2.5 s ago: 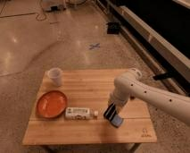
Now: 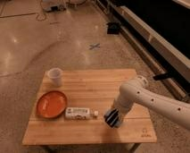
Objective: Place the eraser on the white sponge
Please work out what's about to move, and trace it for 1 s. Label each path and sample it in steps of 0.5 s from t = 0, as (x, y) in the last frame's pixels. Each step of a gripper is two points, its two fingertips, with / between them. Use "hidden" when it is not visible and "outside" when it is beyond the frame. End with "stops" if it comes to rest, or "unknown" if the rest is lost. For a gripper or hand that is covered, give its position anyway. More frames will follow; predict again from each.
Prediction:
robot's right gripper: (114, 115)/(111, 112) (110, 115)/(109, 114) (115, 118)/(104, 110)

